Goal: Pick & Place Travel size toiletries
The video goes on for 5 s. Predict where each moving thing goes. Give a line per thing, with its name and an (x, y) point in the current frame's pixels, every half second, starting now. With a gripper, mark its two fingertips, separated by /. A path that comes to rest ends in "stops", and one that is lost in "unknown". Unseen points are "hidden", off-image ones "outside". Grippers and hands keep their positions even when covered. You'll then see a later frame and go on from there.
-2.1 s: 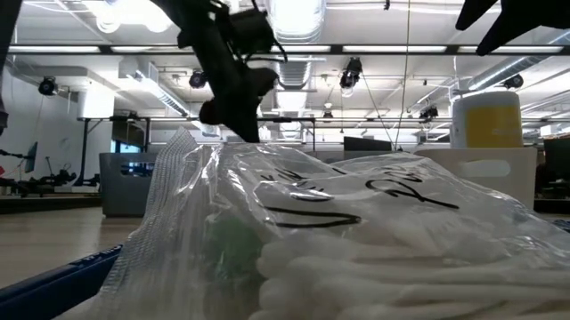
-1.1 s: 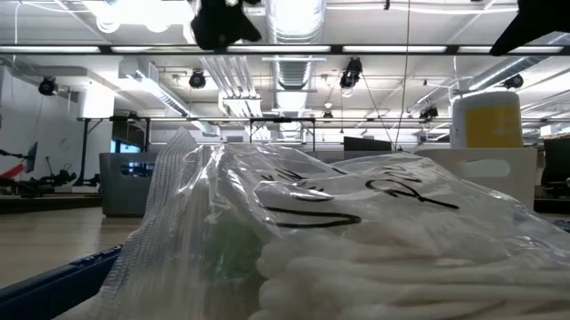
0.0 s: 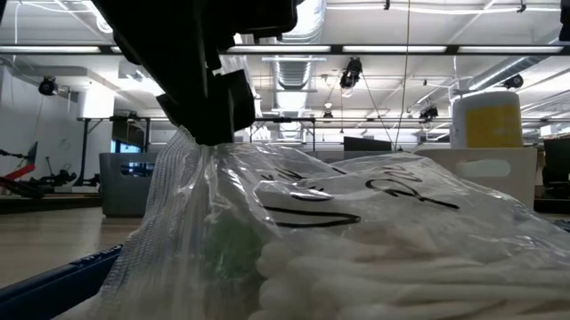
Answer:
robot's left gripper: (235, 150)/(212, 93) (233, 183)/(211, 111) (237, 171)/(219, 97) (217, 101)/(201, 59) (181, 40)/(153, 11) (167, 35)/(139, 13) (167, 39)/(138, 19) stops
robot's right gripper: outside outside outside outside outside outside outside outside (564, 178)/outside outside outside

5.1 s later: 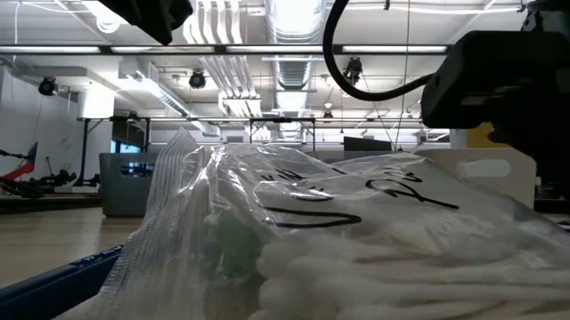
small dark flat toiletry: hidden hidden (504, 120) (368, 101) hidden hidden hidden hidden hidden hidden hidden
robot's left gripper: (171, 39)/(143, 19) (171, 39)/(143, 19) (161, 54)/(136, 38) (133, 57)/(119, 40) (102, 63)/(92, 46) (98, 70)/(85, 53) (109, 58)/(95, 36) (110, 60)/(97, 38) (111, 64)/(98, 44) stops
robot's right gripper: outside outside outside (364, 106)/(366, 107) (342, 165)/(348, 167) (318, 130)/(345, 143) (415, 32)/(419, 73) (468, 137)/(447, 159) (455, 225)/(429, 227) (457, 243)/(447, 242) (512, 255)/(507, 255)

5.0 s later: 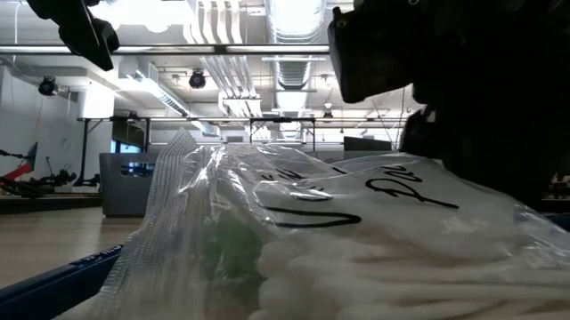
robot's left gripper: (111, 65)/(98, 44) (113, 65)/(101, 46) (136, 52)/(126, 30) (135, 52)/(126, 30) (135, 56)/(127, 35) (134, 56)/(125, 34) (97, 91)/(84, 64) (86, 102)/(75, 70) (87, 101)/(75, 70) (135, 39)/outside outside
robot's right gripper: (500, 257)/(494, 257) (364, 59)/(366, 61) (340, 110)/(343, 110) (333, 174)/(338, 174) (322, 148)/(343, 152) (260, 59)/(302, 91) (376, 122)/(427, 142) (426, 198)/(470, 204) (465, 264)/(504, 256) (473, 203)/(479, 205) outside/(377, 1)

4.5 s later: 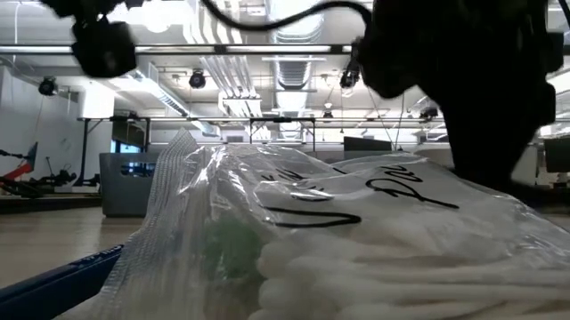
robot's left gripper: (135, 39)/outside outside outside outside outside outside outside (302, 48)/(298, 48) (196, 106)/(175, 102) (177, 72)/(160, 61) (173, 73)/(156, 60)
robot's right gripper: (473, 203)/(479, 205) outside/(377, 1) outside outside outside outside outside (400, 49)/(400, 60) (434, 84)/(409, 112) (420, 211)/(381, 203) (388, 241)/(379, 237)

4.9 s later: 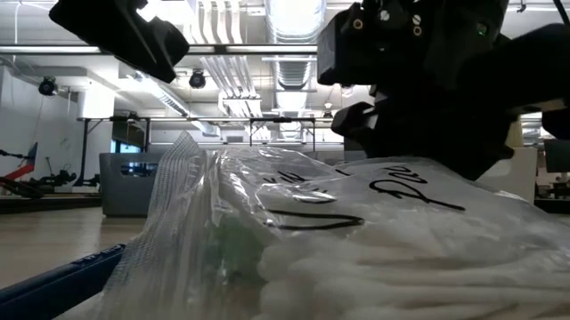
slim dark DSC tube: hidden hidden (313, 68) (300, 66) (287, 64) (284, 61) (282, 61) (242, 79) (176, 107) (163, 149) hidden
robot's left gripper: (174, 72)/(157, 60) (165, 71)/(146, 58) (190, 20)/(168, 10) (242, 22)/(219, 14) (260, 19)/(232, 14) (267, 33)/(251, 34) (265, 32)/(253, 33) (245, 54)/(233, 57) (164, 76)/(165, 80) (177, 136)/(184, 139) (177, 152)/(191, 150)
robot's right gripper: (396, 247)/(379, 239) (382, 214)/(381, 214) (351, 88)/(351, 88) (322, 77)/(322, 77) (318, 80)/(318, 80) (314, 75)/(314, 75) (313, 74)/(313, 74) (308, 41)/(314, 62) (341, 22)/(357, 45) (339, 25)/(356, 46) (351, 32)/(368, 52)

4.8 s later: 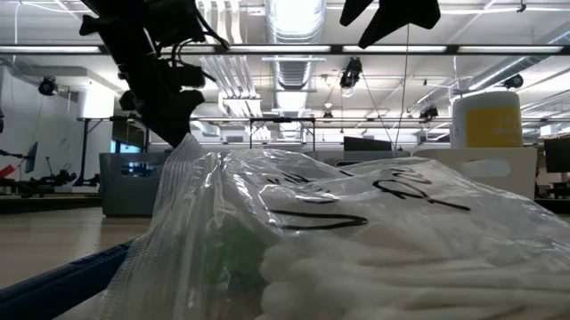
wide dark DSC tube: hidden hidden hidden hidden hidden hidden (292, 71) (259, 29) (248, 23) (244, 36) (234, 53)
robot's left gripper: (181, 143)/(192, 146) (193, 102)/(189, 82) (165, 97)/(159, 67) (157, 100)/(149, 70) (152, 99)/(142, 67) (130, 99)/(114, 65) (167, 58)/(125, 46) outside/(200, 6) (230, 19)/(218, 27) (222, 10)/(220, 11) (199, 52)/(198, 52)
robot's right gripper: (343, 26)/(360, 47) (375, 42)/(381, 67) (410, 158)/(379, 158) (396, 222)/(358, 211) (373, 226)/(348, 218) (384, 219)/(370, 215) (330, 55)/(326, 73) (285, 35)/(287, 57) (279, 20)/(282, 46) (276, 28)/(279, 53) (293, 17)/(299, 67)

